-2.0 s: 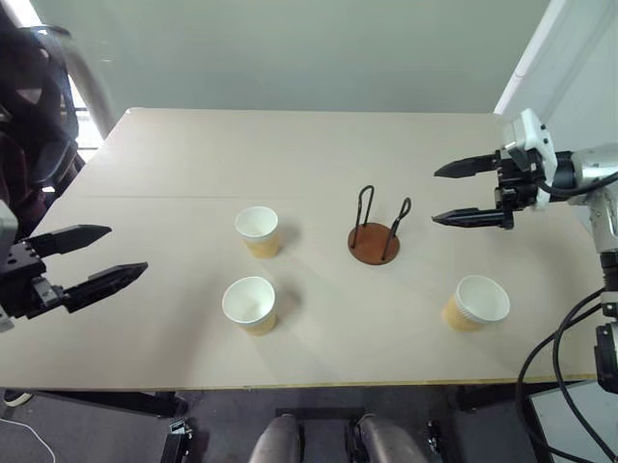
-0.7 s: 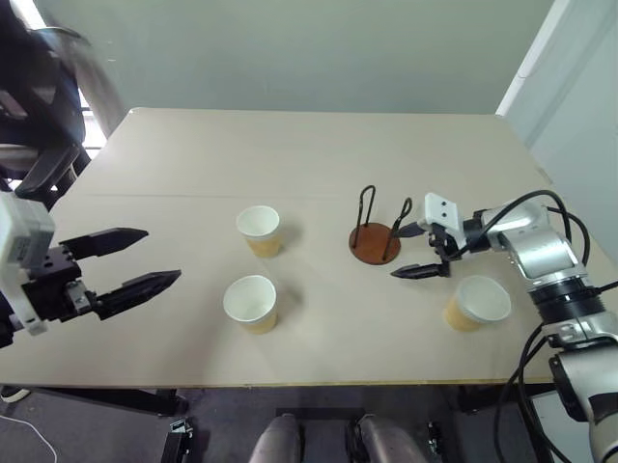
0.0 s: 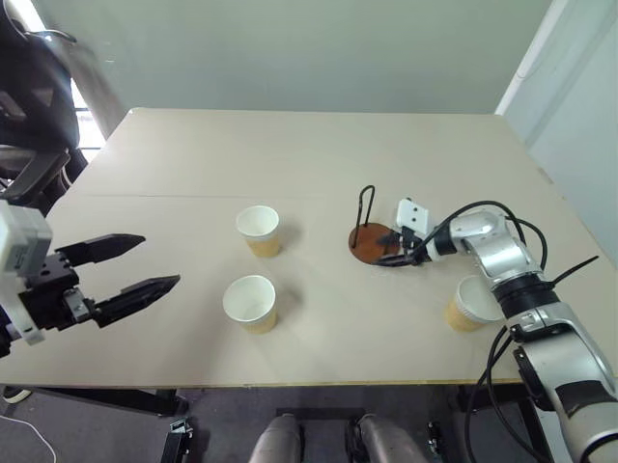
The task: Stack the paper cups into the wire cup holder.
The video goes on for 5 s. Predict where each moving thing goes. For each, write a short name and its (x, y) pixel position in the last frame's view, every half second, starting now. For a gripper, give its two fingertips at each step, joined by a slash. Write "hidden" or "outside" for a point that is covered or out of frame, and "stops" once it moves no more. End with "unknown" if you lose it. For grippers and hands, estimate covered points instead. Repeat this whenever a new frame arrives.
wire cup holder with wooden base: (377, 231) (373, 249) (358, 280) (349, 301) (351, 303) stops
yellow paper cup: (476, 303) (476, 303) (476, 303) (476, 303) (476, 303) (477, 304) (478, 306) (479, 307) (481, 305) (455, 268) (406, 227)
left gripper: (146, 238)/(181, 277) (149, 238)/(182, 278) (157, 238)/(189, 278) (162, 239)/(192, 279) (165, 244)/(193, 285) (189, 246)/(209, 289) (213, 248)/(224, 294) (229, 249)/(234, 298) (225, 250)/(232, 299) (220, 249)/(228, 298) (218, 249)/(226, 300)
right gripper: (377, 240)/(371, 262) (378, 262)/(378, 267) (364, 296)/(365, 302) (355, 315)/(359, 327) (351, 303)/(363, 341) (395, 300)/(409, 343) (440, 296)/(454, 345) (469, 294)/(481, 345) (470, 307)/(479, 340) (455, 285)/(456, 294) (417, 247)/(414, 258)

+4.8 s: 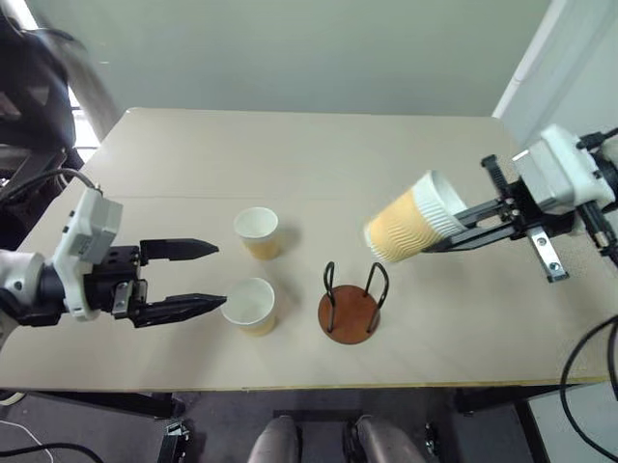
yellow paper cup: (414, 219) (394, 239) (374, 258) (362, 269) (359, 271) (358, 282) (357, 292) (358, 297) stops
left gripper: (219, 249)/(227, 299) (215, 250)/(225, 301) (211, 251)/(224, 302) (211, 248)/(226, 302) (212, 249)/(227, 304) (216, 250)/(233, 303) (231, 249)/(251, 300) (254, 265)/(272, 315) (267, 285)/(277, 335) (268, 287)/(273, 336) (267, 292)/(273, 327)
right gripper: (425, 242)/(422, 251) (406, 255)/(403, 268) (387, 268)/(383, 285) (374, 275)/(372, 293) (369, 279)/(369, 295) (373, 269)/(381, 291) (390, 240)/(399, 269) (408, 218)/(418, 254) (436, 223)/(445, 260) (460, 241)/(469, 281) (470, 247)/(477, 289)

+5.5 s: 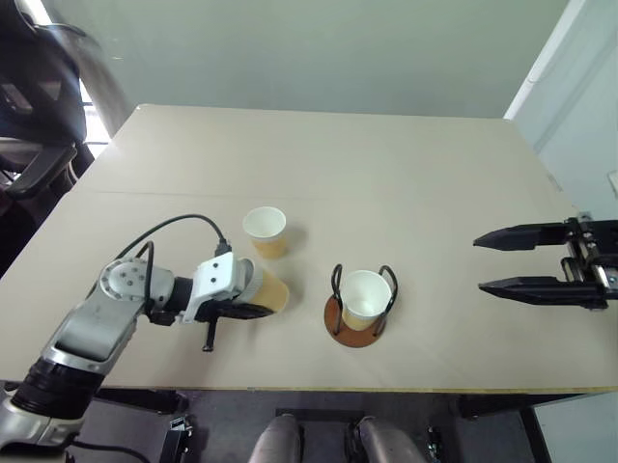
wire cup holder with wooden base: (358, 310) (363, 308) (368, 311) (371, 312) (374, 313) (373, 313) (371, 313) (370, 309) (370, 304) stops
yellow paper cup: (365, 300) (370, 299) (375, 301) stops
yellow paper cup: (258, 286) (292, 205) (350, 199) (372, 226) (384, 255) (380, 268) (381, 272) (380, 276) (377, 280) (381, 293) (381, 293)
yellow paper cup: (267, 232) (271, 232) (275, 235) (278, 235) stops
left gripper: (264, 300)/(274, 312) (297, 227)/(310, 238) (348, 224)/(360, 237) (368, 250)/(374, 264) (379, 277)/(378, 292) (372, 285)/(367, 298) (381, 280)/(363, 302) (389, 258)/(360, 290) (390, 226)/(357, 264) (299, 210)/(291, 243) (294, 230)/(284, 259)
right gripper: (473, 243)/(478, 286) (486, 252)/(487, 294) (499, 269)/(492, 310) (501, 274)/(492, 314) (500, 276)/(490, 315) (500, 276)/(486, 314) (501, 275)/(486, 313) (501, 269)/(487, 306) (500, 258)/(487, 296) (482, 233)/(474, 272) (484, 249)/(478, 287)

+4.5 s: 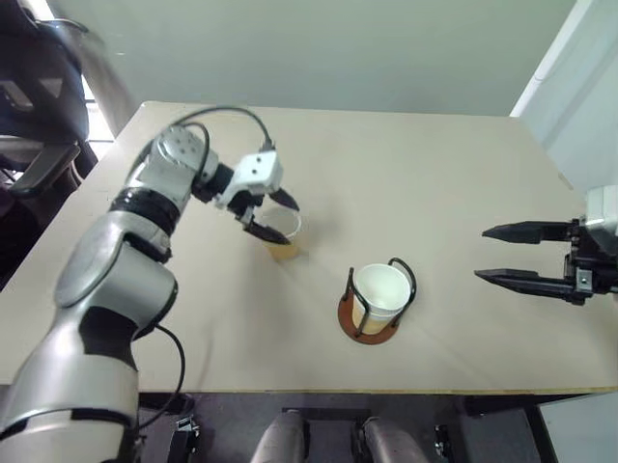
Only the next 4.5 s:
wire cup holder with wooden base: (374, 303) (374, 303) (374, 303) (371, 302) (370, 301) (370, 301) (370, 301) (370, 301) (361, 300) (361, 300)
yellow paper cup: (379, 304) (379, 304) (379, 304) (375, 302) (373, 301) (373, 301) (373, 301) (373, 301) (362, 299) (362, 299)
yellow paper cup: (381, 293) (381, 293) (381, 293) (378, 291) (376, 290) (376, 290) (376, 290) (376, 290) (364, 288) (364, 288)
yellow paper cup: (281, 233) (281, 233) (287, 211) (360, 194) (395, 224) (384, 257) (381, 271) (379, 280) (367, 279) (366, 280)
left gripper: (299, 210)/(291, 243) (294, 230)/(284, 259) (294, 212)/(294, 228) (359, 199)/(363, 210) (392, 232)/(391, 245) (387, 259)/(376, 276) (392, 261)/(370, 285) (399, 258)/(368, 287) (284, 144)/(278, 184) (113, 229)/(144, 245)
right gripper: (482, 233)/(474, 272) (484, 249)/(478, 287) (491, 250)/(484, 289) (506, 253)/(497, 292) (518, 261)/(506, 301) (520, 266)/(506, 307) (518, 267)/(504, 308) (516, 263)/(501, 305) (459, 232)/(452, 267) (426, 214)/(421, 242)

